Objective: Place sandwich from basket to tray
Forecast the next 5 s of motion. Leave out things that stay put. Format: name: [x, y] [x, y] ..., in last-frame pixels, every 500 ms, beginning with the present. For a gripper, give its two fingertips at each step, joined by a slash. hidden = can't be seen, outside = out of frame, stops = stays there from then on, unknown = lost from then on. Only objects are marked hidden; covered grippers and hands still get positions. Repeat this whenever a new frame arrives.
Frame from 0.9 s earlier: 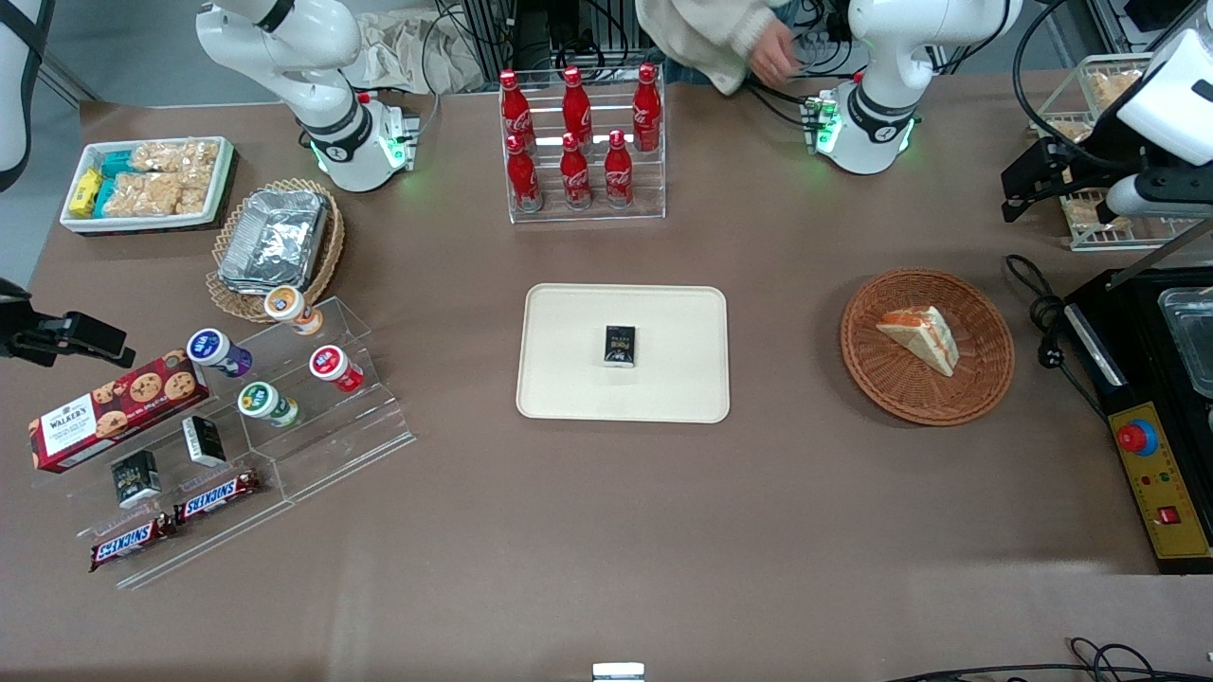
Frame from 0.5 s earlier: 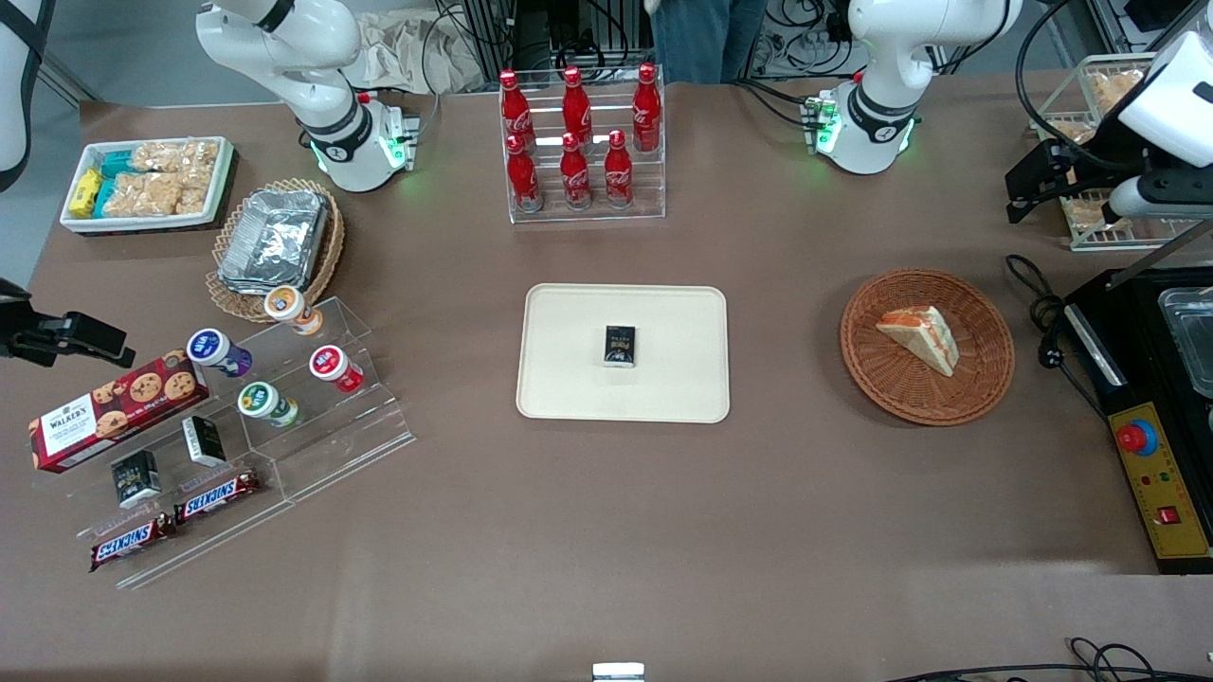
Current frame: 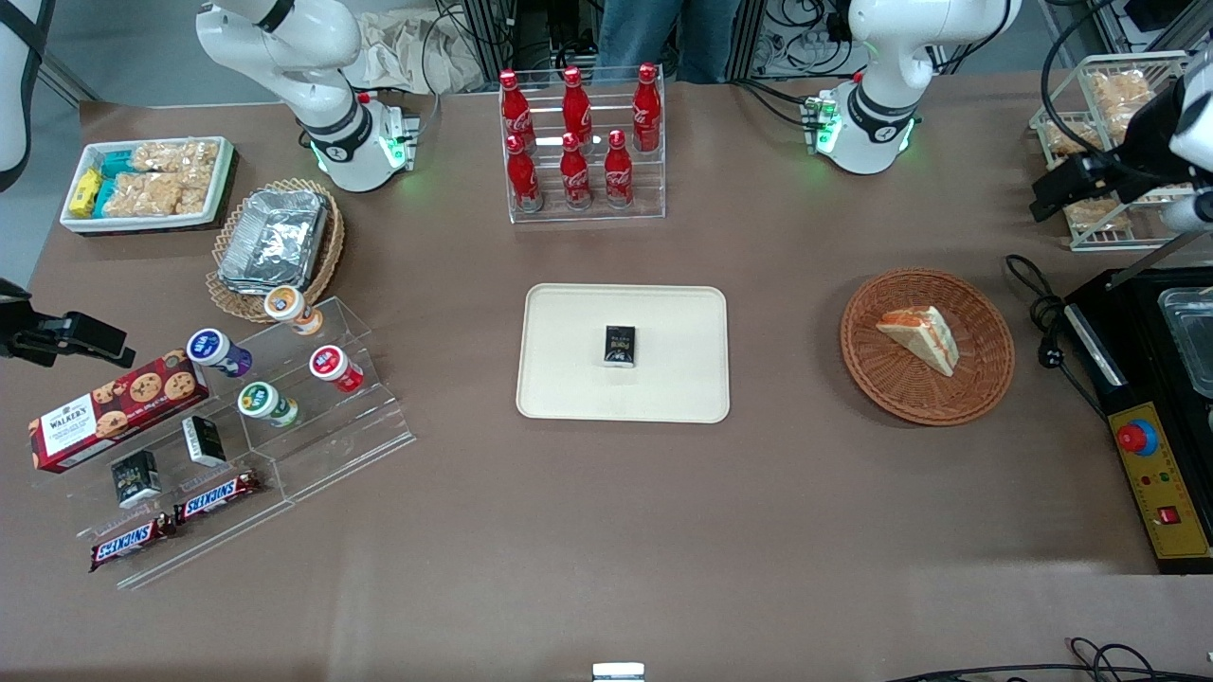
wrapped triangular sandwich: [921, 337] [921, 337] [921, 337] [921, 337] [921, 337] [922, 342] [896, 331] [805, 309] [724, 318] [714, 341] [713, 350]
gripper: [1035, 215]/[1114, 200] [1021, 236]/[1076, 194] [957, 298]/[999, 258] [926, 337]/[960, 297] [914, 341]/[943, 302] [918, 342]/[933, 321] [908, 322]/[920, 312] [788, 282]/[801, 280] [713, 295]/[725, 296] [716, 314]/[727, 316] [708, 328]/[719, 329]

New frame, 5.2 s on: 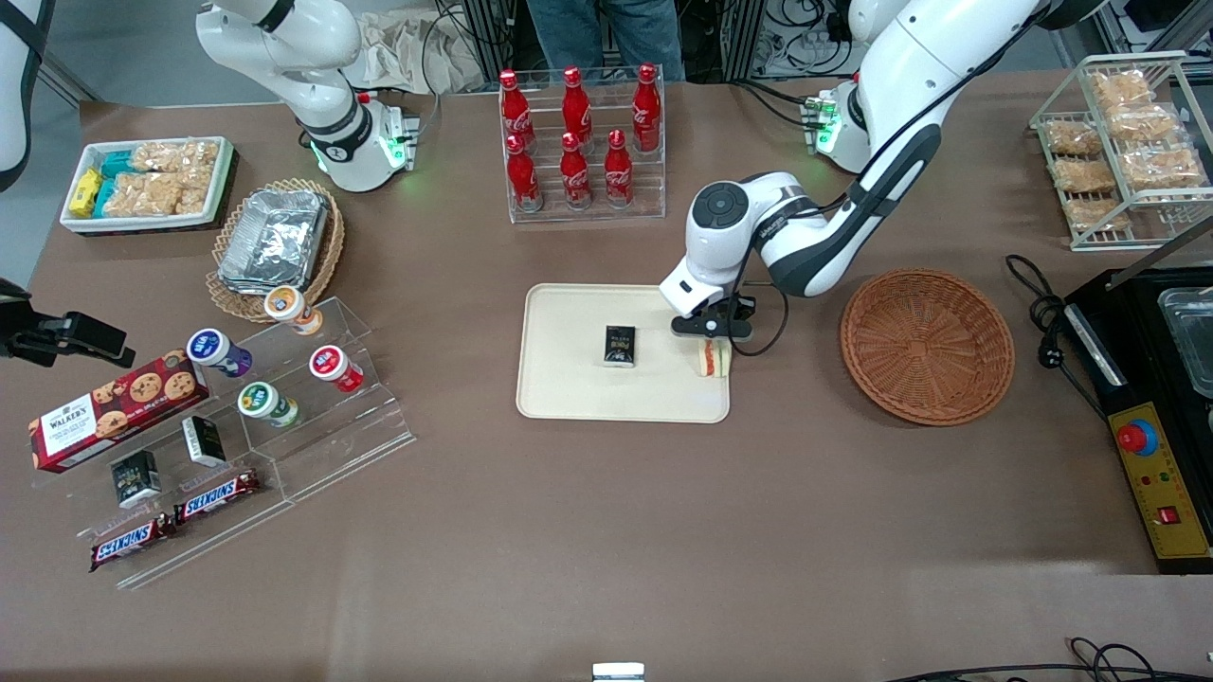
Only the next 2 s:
gripper: [707, 329]/[718, 329] [702, 332]/[713, 332] [683, 327]/[698, 329] [667, 333]/[715, 338] [692, 332]/[751, 330]

